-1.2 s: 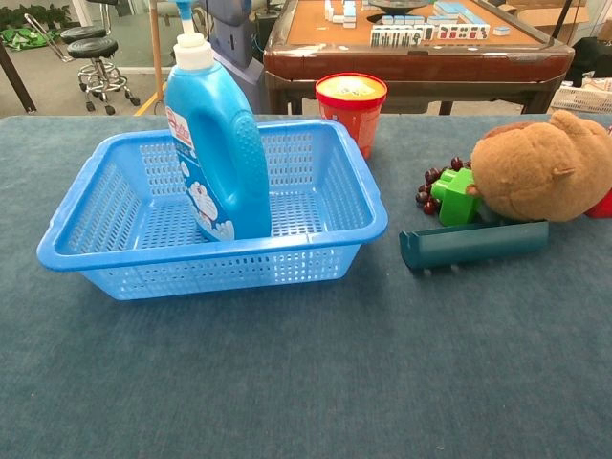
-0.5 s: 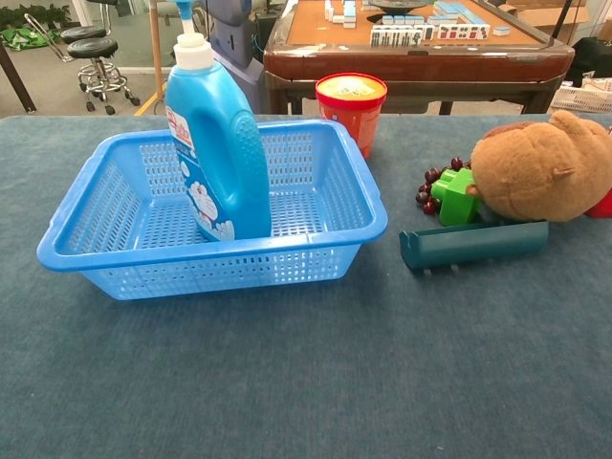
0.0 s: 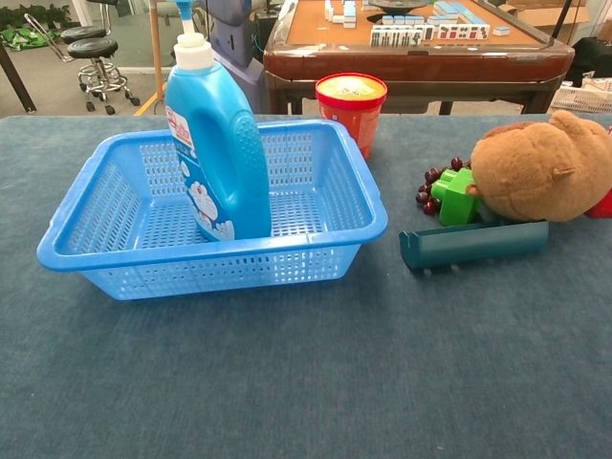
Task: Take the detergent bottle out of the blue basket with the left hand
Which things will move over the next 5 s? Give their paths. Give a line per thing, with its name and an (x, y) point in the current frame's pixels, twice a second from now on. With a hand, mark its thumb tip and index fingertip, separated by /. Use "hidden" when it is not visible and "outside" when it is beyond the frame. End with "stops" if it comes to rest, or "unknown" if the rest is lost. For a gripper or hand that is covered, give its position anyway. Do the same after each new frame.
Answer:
blue detergent bottle: (217, 146) (217, 146) (217, 146) (217, 146) (226, 147) (226, 148) (222, 150) (226, 153) (224, 157) (213, 144) (157, 94)
left robot hand: outside (46, 163)/(79, 77) (127, 151)/(155, 83) (177, 139)/(197, 78) (198, 137)/(216, 84) (157, 149)/(189, 95) (151, 146)/(183, 96) (173, 141)/(204, 103) (177, 145)/(205, 112) (167, 133)/(189, 101) (110, 74)/(128, 49)

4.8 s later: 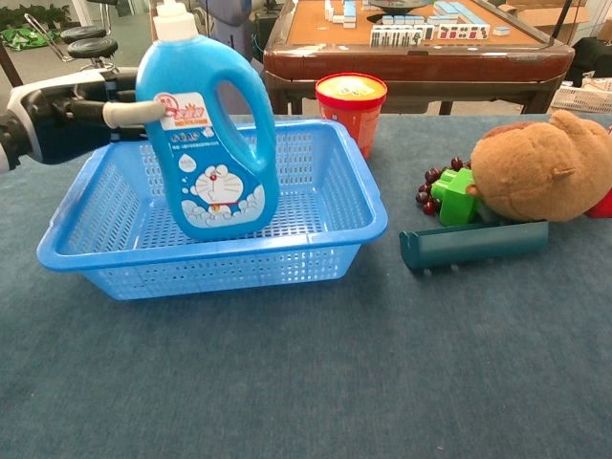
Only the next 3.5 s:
blue detergent bottle: (206, 124) (84, 48) (0, 53) (0, 126) (0, 143) (0, 149) stops
left robot hand: (164, 110)/(182, 81) (30, 19)/(48, 0) outside outside outside outside outside outside

